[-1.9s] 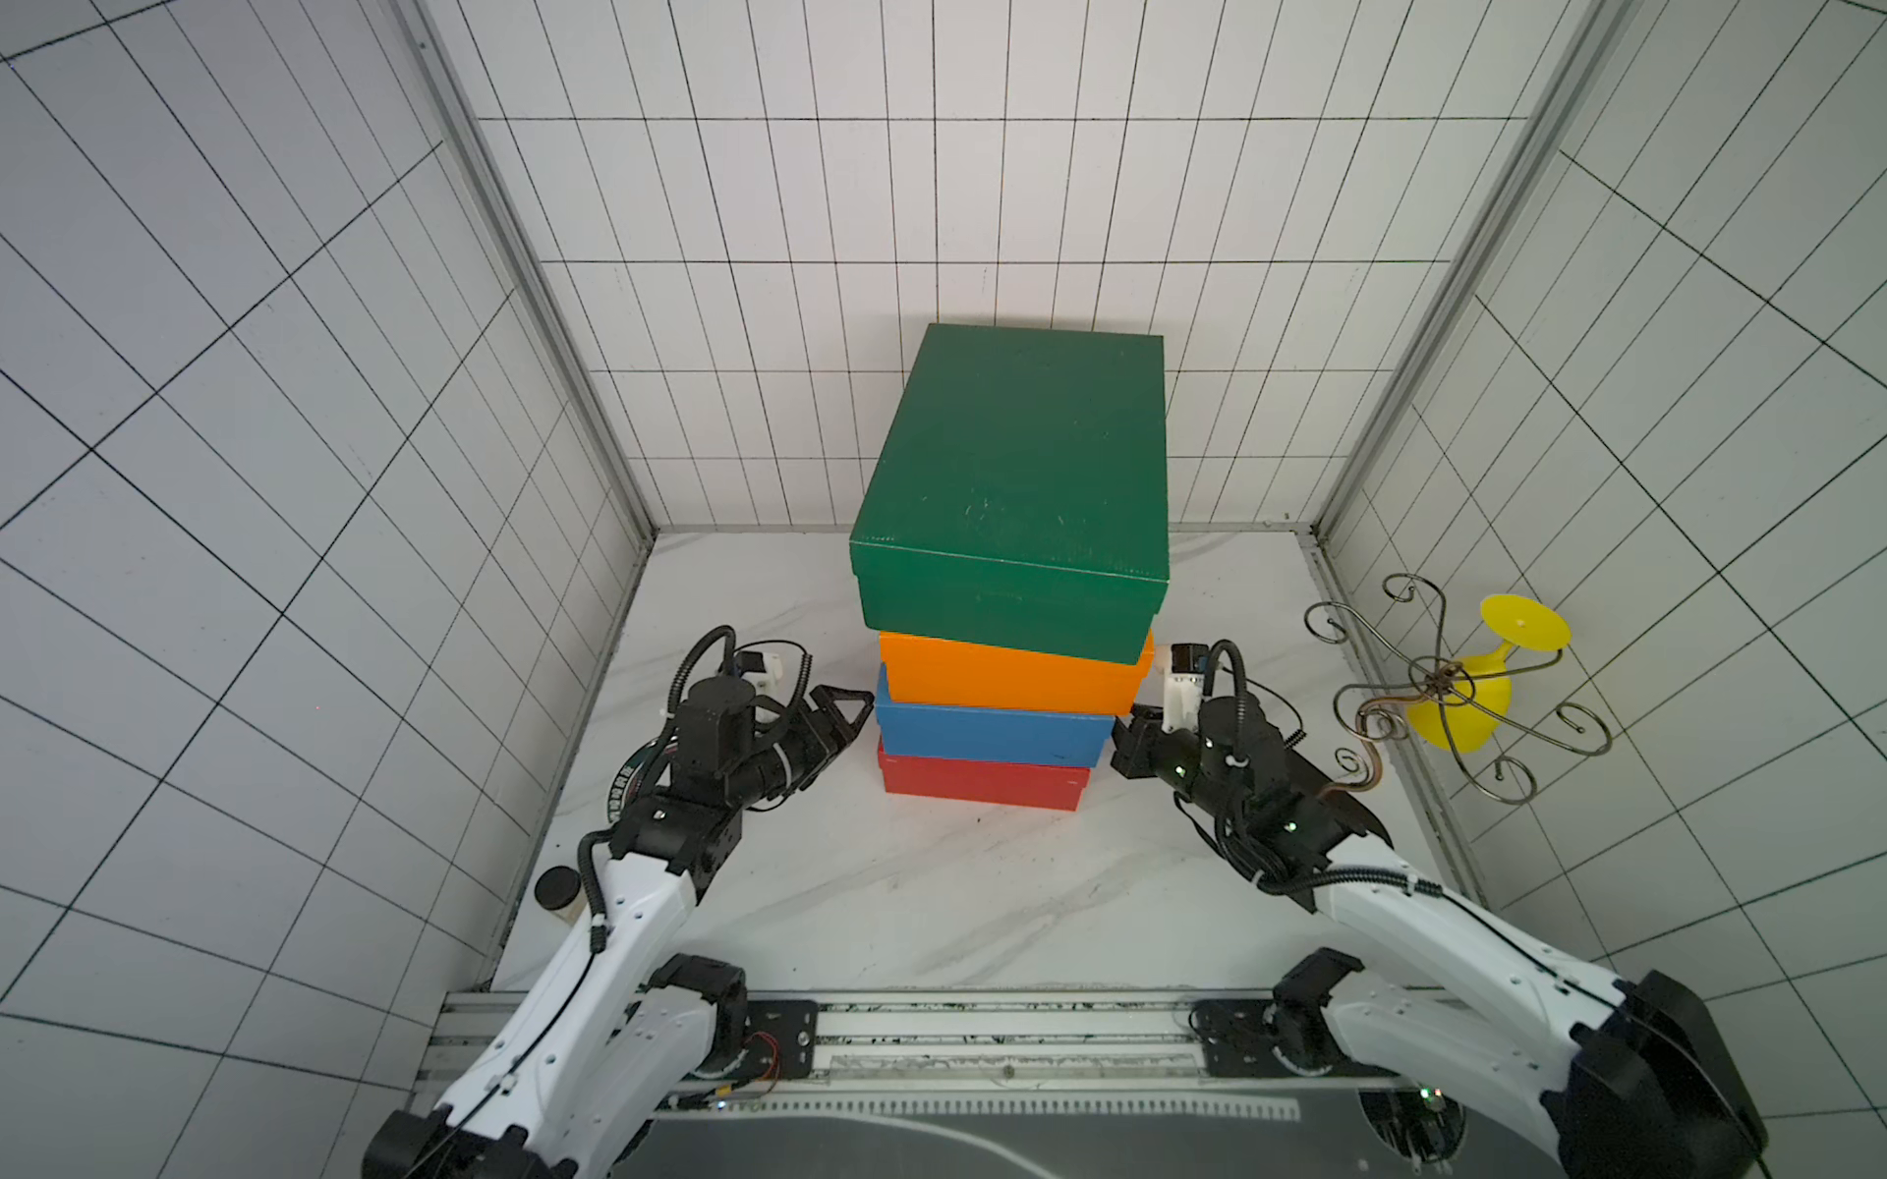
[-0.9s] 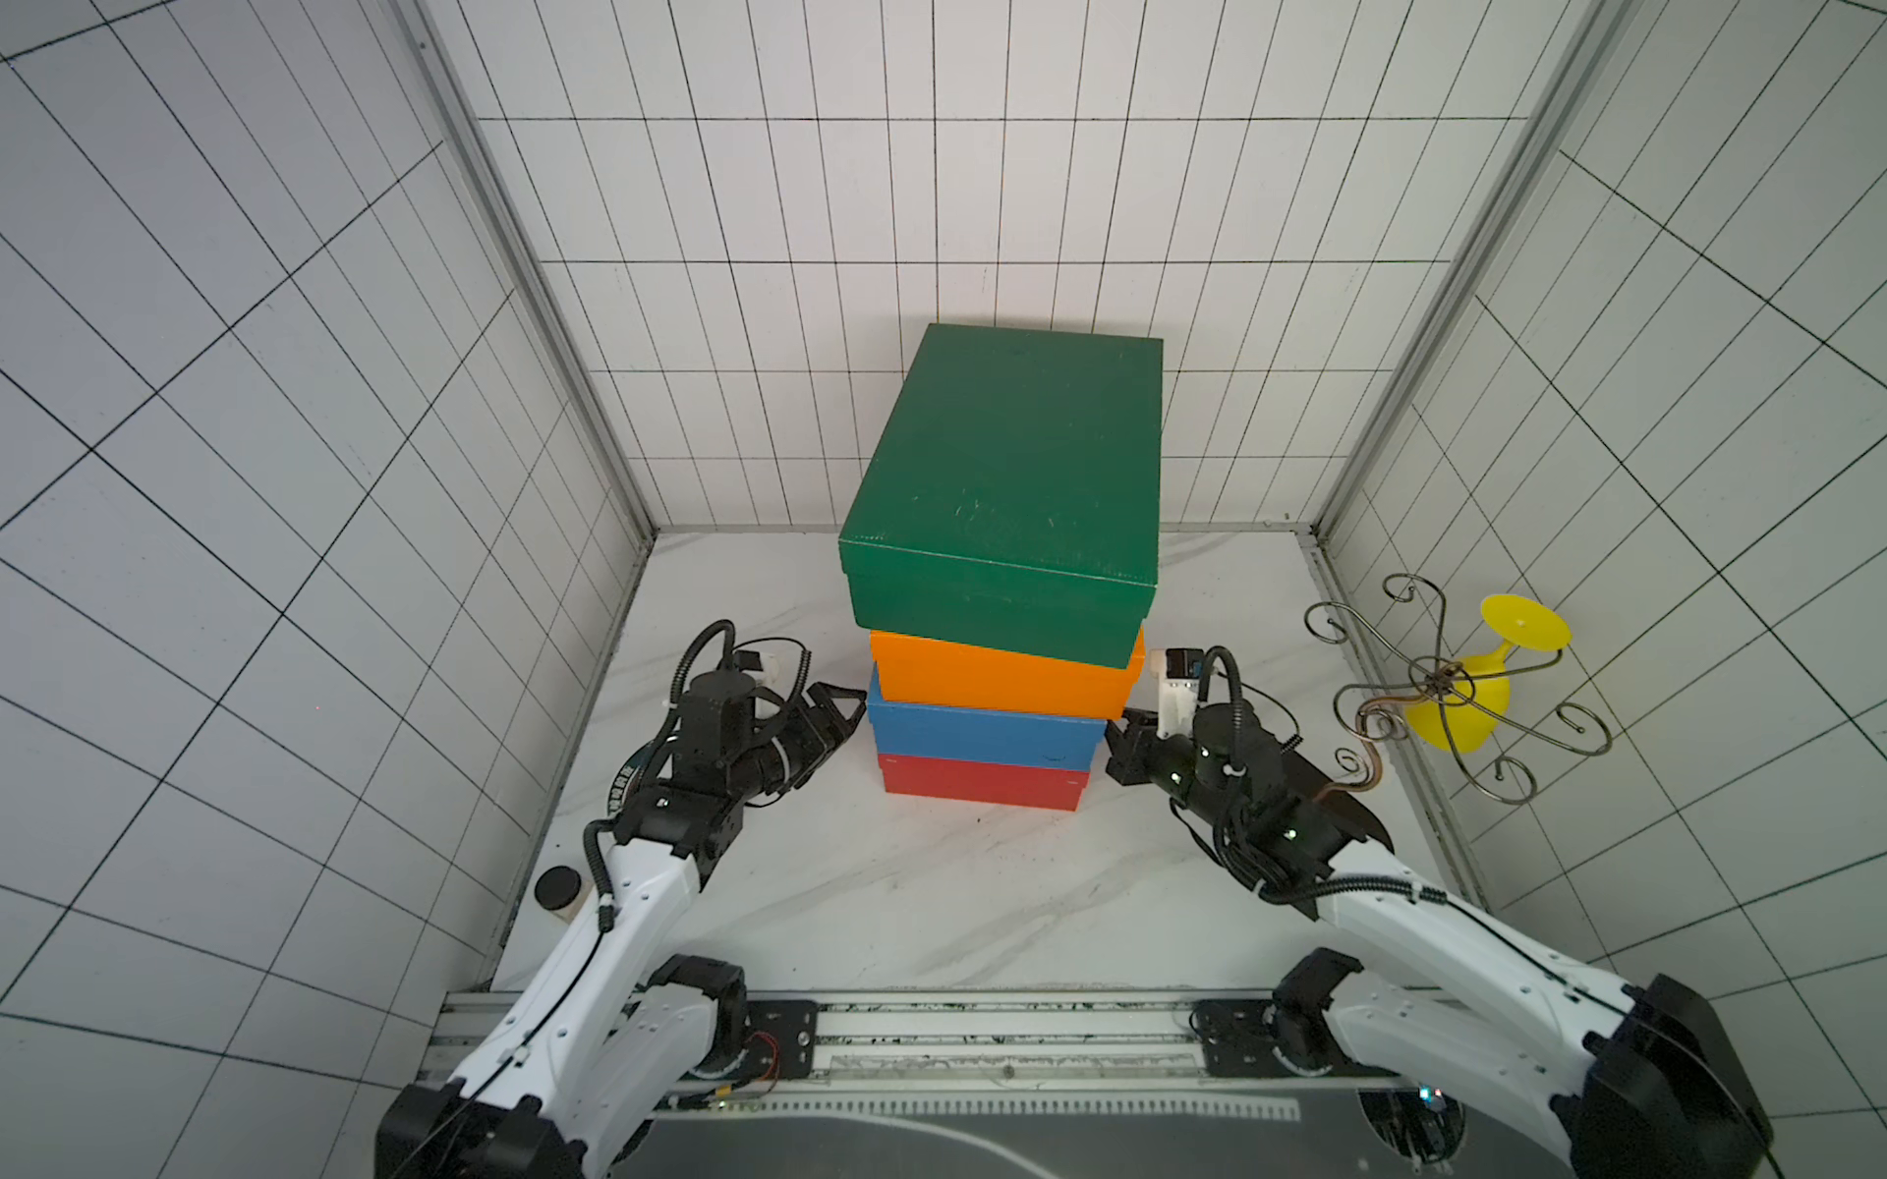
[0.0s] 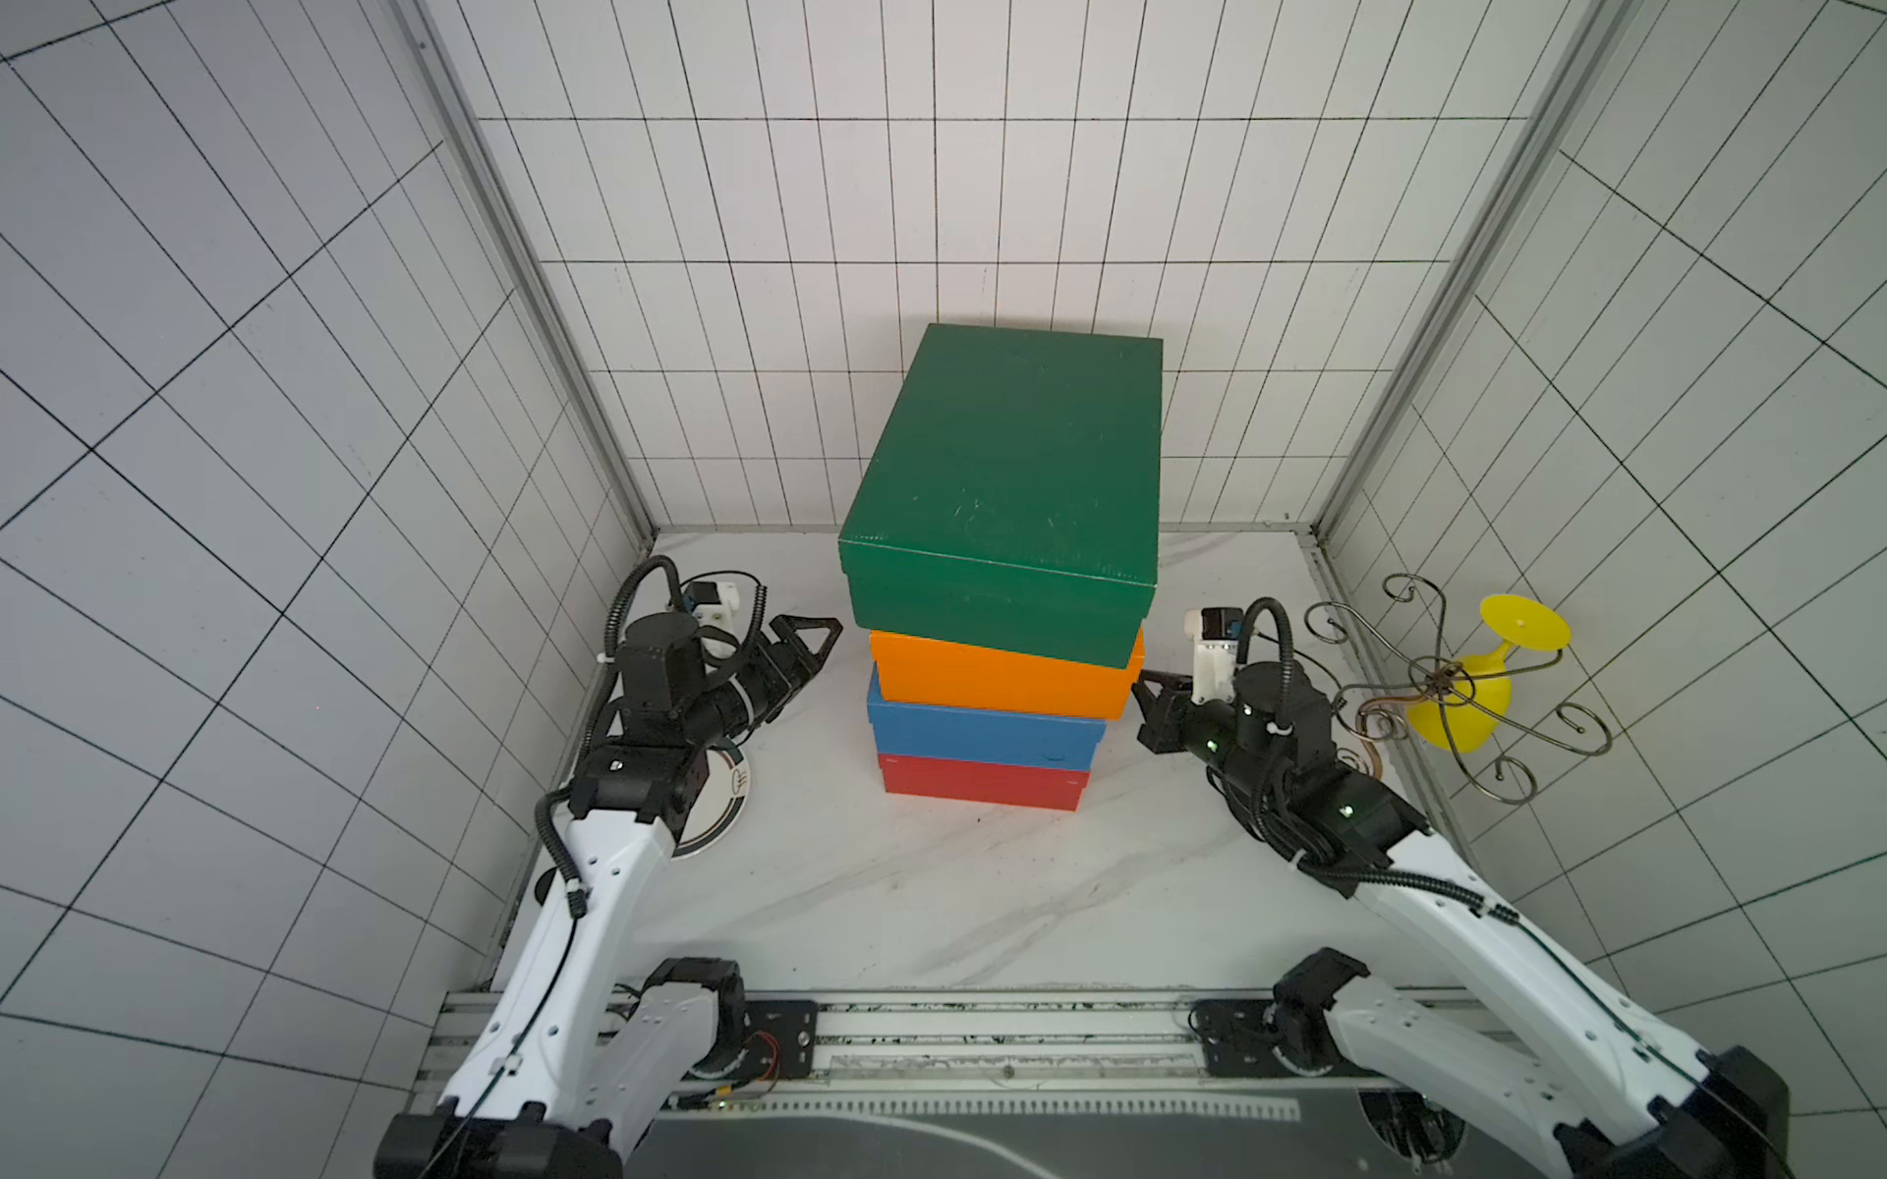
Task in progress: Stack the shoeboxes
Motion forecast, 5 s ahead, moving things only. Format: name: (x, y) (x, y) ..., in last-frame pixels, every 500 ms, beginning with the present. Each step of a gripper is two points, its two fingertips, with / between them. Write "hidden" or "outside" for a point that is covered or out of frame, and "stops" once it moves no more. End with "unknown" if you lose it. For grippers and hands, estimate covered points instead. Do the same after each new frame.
robot's left gripper: (805, 659)/(837, 624) (843, 658)/(874, 623) (832, 655)/(863, 620) (833, 668)/(864, 633) (833, 675)/(866, 640) (774, 633)/(810, 598) (773, 602)/(806, 565) (797, 605)/(828, 570) (812, 592)/(843, 556) (823, 580)/(854, 543) (828, 577)/(860, 541)
robot's right gripper: (1132, 674)/(1135, 674) (1115, 647)/(1117, 647) (1102, 648)/(1105, 648) (1107, 647)/(1110, 647) (1114, 651)/(1116, 650) (1160, 597)/(1163, 597) (1121, 551)/(1123, 551) (1121, 549)/(1124, 548) (1127, 546)/(1129, 546) stops

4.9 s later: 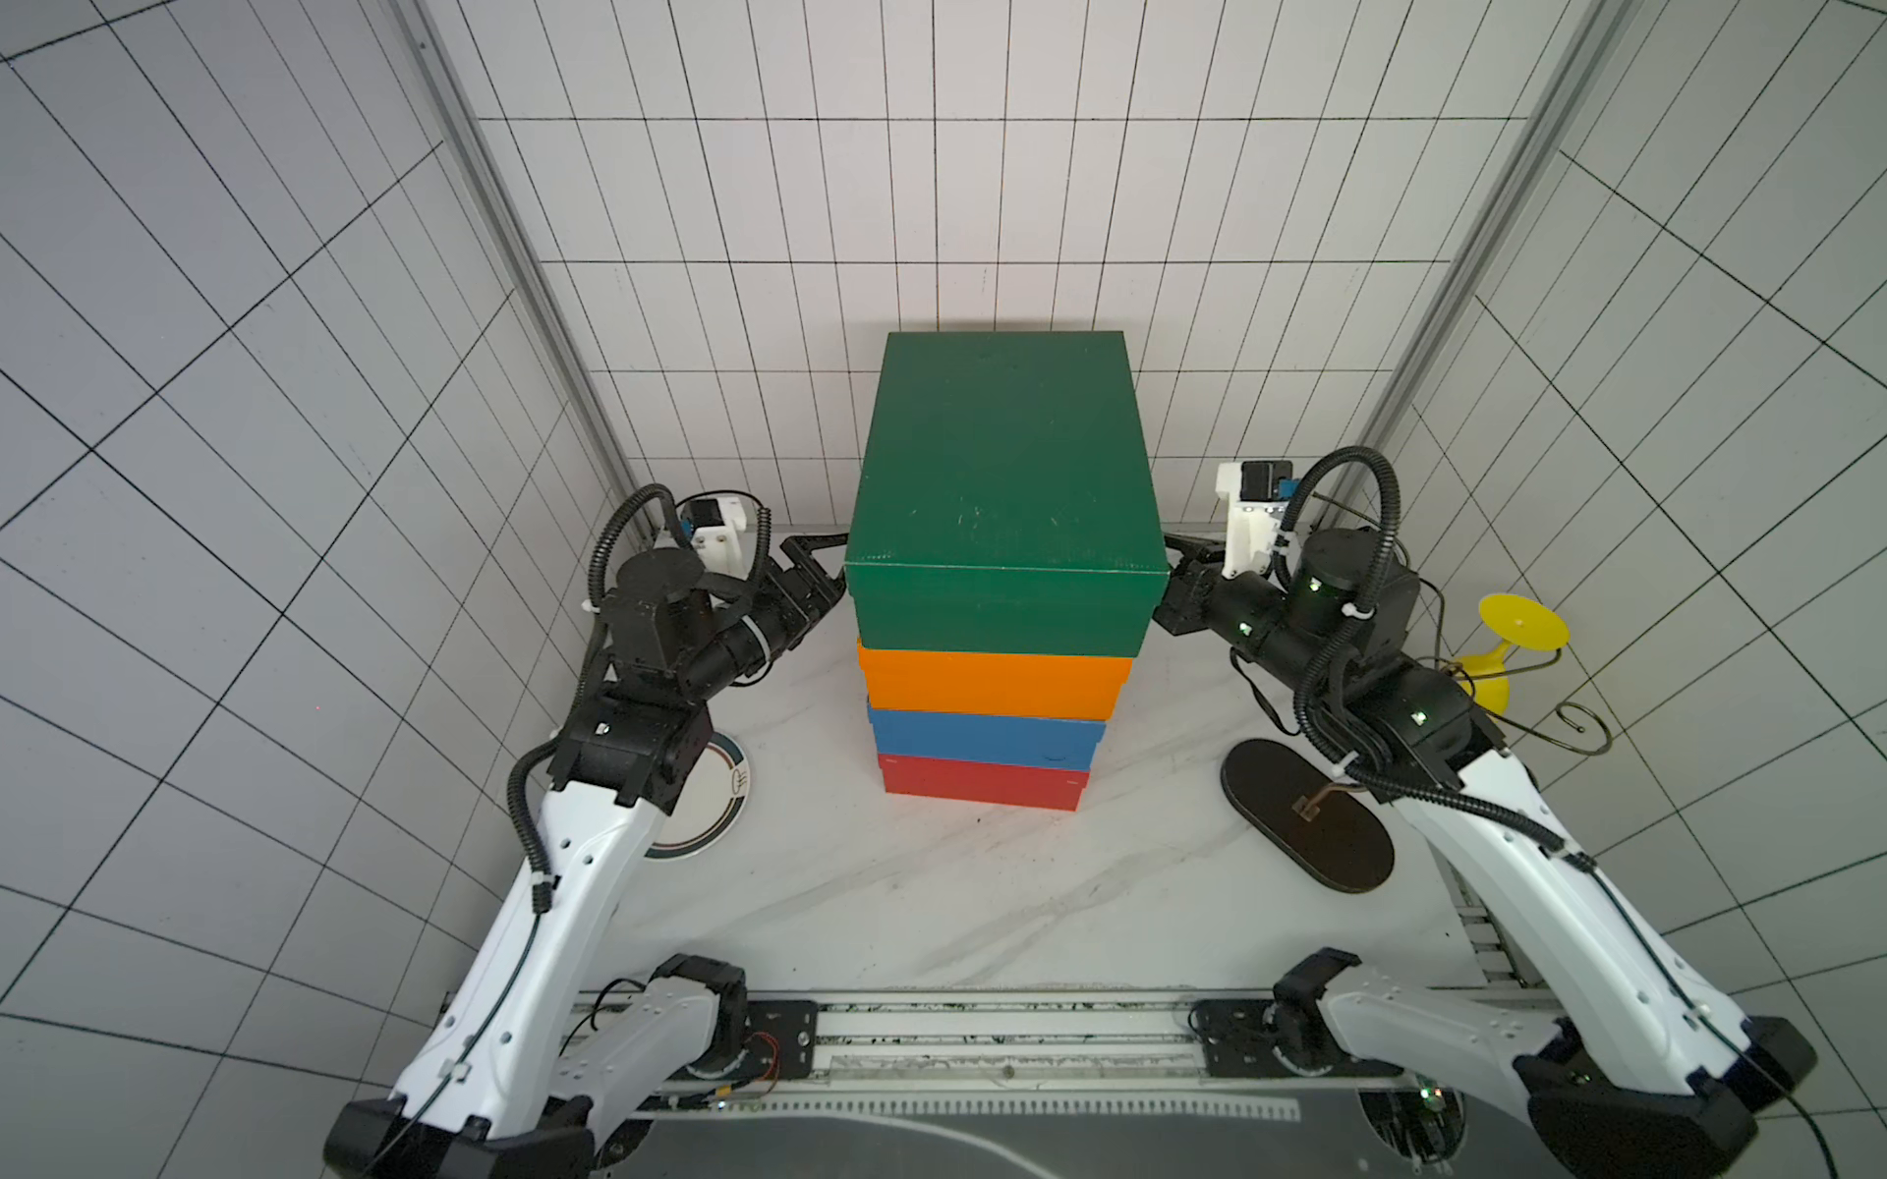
robot's left gripper: (828, 577)/(860, 540) (824, 577)/(858, 540) (821, 569)/(856, 531) (780, 570)/(819, 526) (664, 569)/(725, 527) (698, 571)/(747, 534) (787, 541)/(799, 528) (846, 511)/(858, 499) (876, 500)/(888, 488) stops
robot's right gripper: (1137, 539)/(1140, 538) (1144, 533)/(1147, 533) (1139, 532)/(1141, 532) (1174, 521)/(1177, 521) (1195, 543)/(1279, 541) (1193, 550)/(1222, 550) (1172, 552)/(1175, 553) (1149, 516)/(1151, 516) (1141, 519)/(1143, 519) stops

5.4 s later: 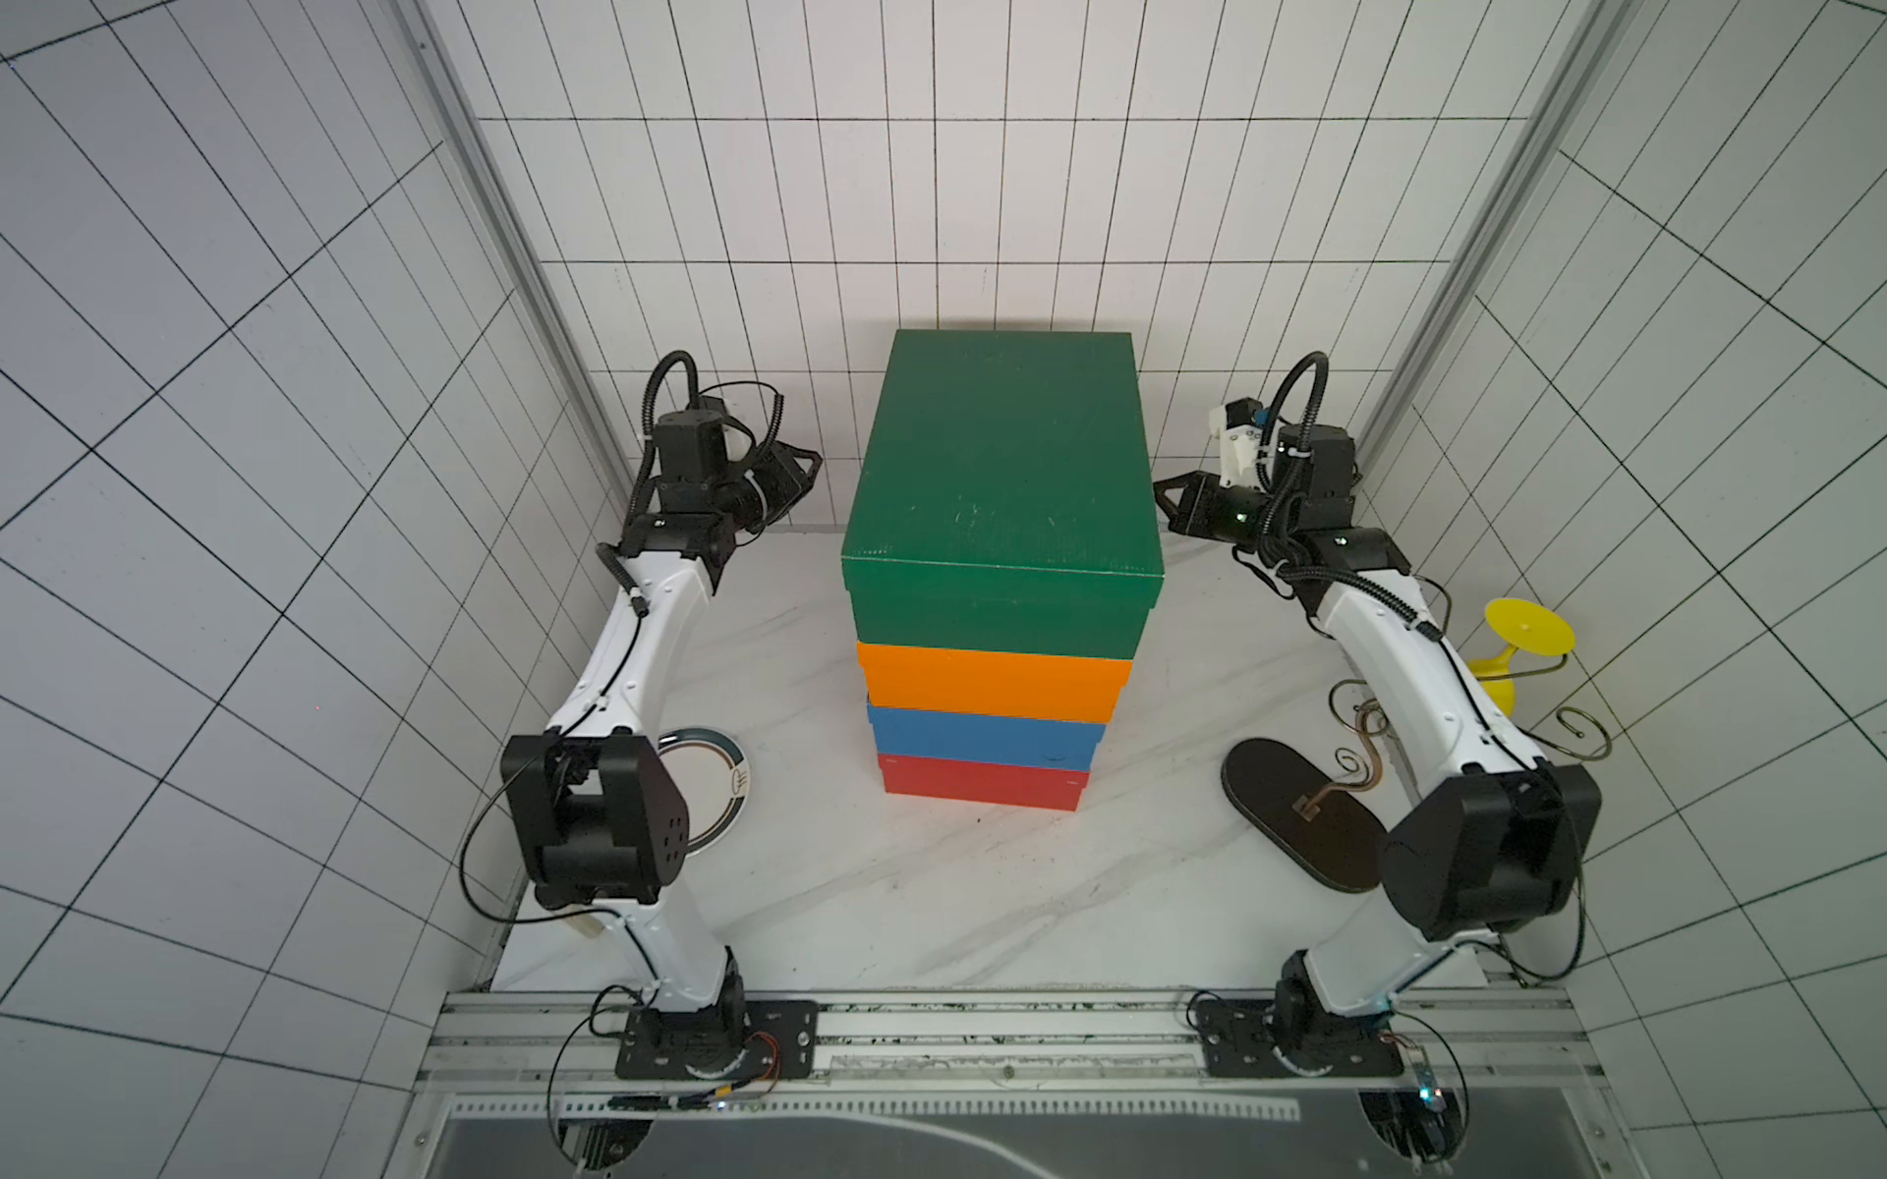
robot's left gripper: (805, 471)/(820, 457) (759, 477)/(779, 462) (788, 491)/(809, 476) (741, 533)/(800, 502) (669, 657)/(745, 637) (688, 699)/(765, 681) (702, 722)/(776, 704) (703, 717)/(776, 701) (709, 715)/(782, 702) (718, 674)/(788, 664) (731, 671)/(800, 667)
robot's right gripper: (1152, 488)/(1154, 488) (1169, 472)/(1172, 472) (1155, 484)/(1158, 484) (1200, 551)/(1203, 551) (1118, 702)/(1187, 678) (1156, 744)/(1230, 735) (1169, 751)/(1248, 759) (1214, 727)/(1297, 744) (1229, 706)/(1310, 726) (1239, 676)/(1316, 695) (1240, 669)/(1316, 686)

